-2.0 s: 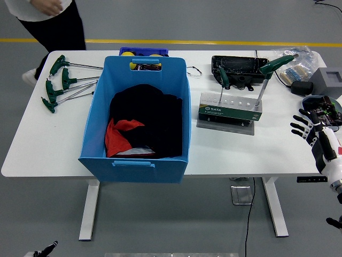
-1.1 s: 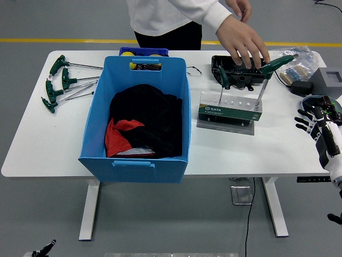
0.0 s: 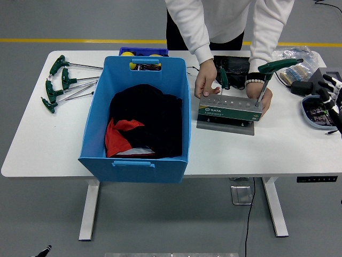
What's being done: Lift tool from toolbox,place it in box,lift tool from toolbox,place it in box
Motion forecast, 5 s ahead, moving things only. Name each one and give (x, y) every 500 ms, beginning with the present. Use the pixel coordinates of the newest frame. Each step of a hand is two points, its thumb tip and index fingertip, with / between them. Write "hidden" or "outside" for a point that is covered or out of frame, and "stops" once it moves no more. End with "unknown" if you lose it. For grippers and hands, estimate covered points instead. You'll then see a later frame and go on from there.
large green T-handle hex key: (270, 83) (271, 96) (271, 95) (271, 96) (271, 95) (271, 95) (271, 95) (271, 95) (271, 95) (271, 95) (272, 89)
small green T-handle hex key: (223, 87) (223, 102) stops
green and grey metal tool rack: (229, 114) (230, 127) stops
right robot hand: (320, 89)/(323, 76) (270, 89)/(292, 43) (261, 84)/(271, 39) (259, 84)/(269, 53) (255, 93)/(266, 62) (254, 92)/(266, 62) (254, 90)/(266, 63) (255, 89)/(266, 63) (256, 88)/(266, 64) (257, 87)/(267, 63) (260, 81)/(270, 60)
left robot hand: (50, 246)/(41, 256) (52, 249)/(42, 256) (54, 249)/(44, 256) (56, 249)/(46, 256) (57, 249)/(46, 256) (57, 246)/(46, 256) (58, 243)/(47, 256) (58, 241)/(47, 256) (59, 239)/(48, 256) (58, 240)/(47, 256) (56, 243)/(45, 256)
human hand on the left: (219, 90)/(206, 96) (221, 107)/(205, 114) (201, 55)/(192, 59) (153, 51)/(138, 49) (153, 52)/(141, 50) stops
human hand on the right: (250, 100)/(260, 117) (248, 111)/(262, 121) stops

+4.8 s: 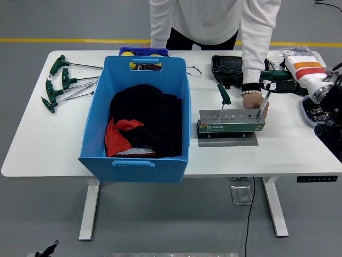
large green T-handle hex key: (272, 94) (273, 82) (274, 59) (267, 35) (219, 19) (144, 69) (138, 105) (130, 135) (122, 146) stops
right robot hand: (259, 86)/(268, 63) (262, 74)/(274, 56) (264, 48)/(279, 29) (266, 27)/(283, 8) outside (123, 55)/(142, 26) (126, 87)/(136, 64) (134, 105)/(138, 85) (158, 102)/(161, 82) (186, 110)/(189, 91) (200, 117)/(204, 101)
left robot hand: (58, 241)/(46, 256) (54, 244)/(43, 256) (50, 246)/(39, 256) (47, 248)/(36, 256) (45, 250)/(35, 256) (45, 249)/(35, 256) (44, 248)/(34, 256) (44, 246)/(33, 256) (44, 246)/(33, 256) (46, 245)/(35, 256) (48, 244)/(37, 256)
human hand on the right: (247, 111)/(262, 120) (247, 111)/(261, 119) (241, 108)/(253, 113) (231, 106)/(241, 109) (209, 109)/(218, 113) stops

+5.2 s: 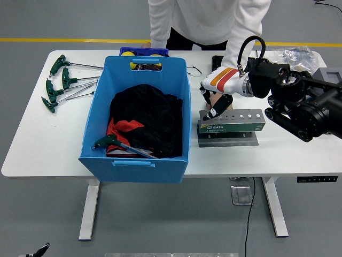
small green T-handle hex key: (225, 102) (224, 103) (223, 105) (223, 106) (222, 108) (217, 108) (216, 100) (211, 79) (186, 58) (162, 76) (157, 119)
right robot hand: (203, 119)/(208, 103) (212, 119)/(219, 104) (217, 124)/(224, 109) (218, 127)/(225, 111) (215, 127)/(224, 111) (207, 124)/(217, 107) (204, 113)/(216, 96) (196, 89)/(210, 73) (169, 65)/(186, 48) (146, 84)/(161, 67) (145, 114)/(147, 96)
human hand on the left: (153, 52)/(141, 50) (153, 52)/(141, 50) (153, 52)/(141, 50) (153, 52)/(141, 50) (153, 52)/(141, 50) (154, 52)/(141, 50) (156, 52)/(141, 50) (155, 45)/(138, 46) (139, 25)/(130, 30) outside outside
human hand on the right: (207, 110)/(216, 113) (208, 110)/(216, 113) (208, 110)/(216, 113) (209, 110)/(217, 113) (209, 111)/(216, 114) (206, 111)/(211, 115) (205, 109)/(210, 114) (208, 105)/(214, 110) (198, 80)/(208, 94) (158, 26)/(163, 30) (94, 17)/(100, 17)

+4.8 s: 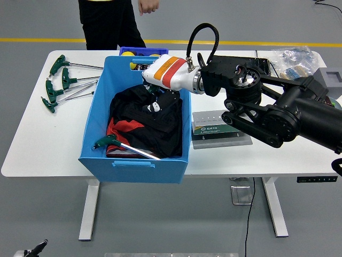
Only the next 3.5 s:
small green T-handle hex key: (152, 99) (165, 149) (167, 149) stops
right robot hand: (143, 109)/(152, 93) (147, 122)/(141, 101) (157, 110)/(150, 82) (180, 94)/(175, 65) (223, 84)/(224, 61) (273, 90)/(270, 77) (302, 89)/(295, 81) (320, 74)/(306, 72)
left robot hand: (47, 240)/(36, 256) (46, 239)/(36, 256) (47, 239)/(37, 256) (49, 238)/(40, 256) (52, 240)/(44, 256) (55, 244)/(45, 256) (57, 247)/(46, 256) (58, 247)/(47, 256)
human hand on the right: (141, 15)/(147, 13) (24, 20)/(30, 23) outside outside outside outside outside outside

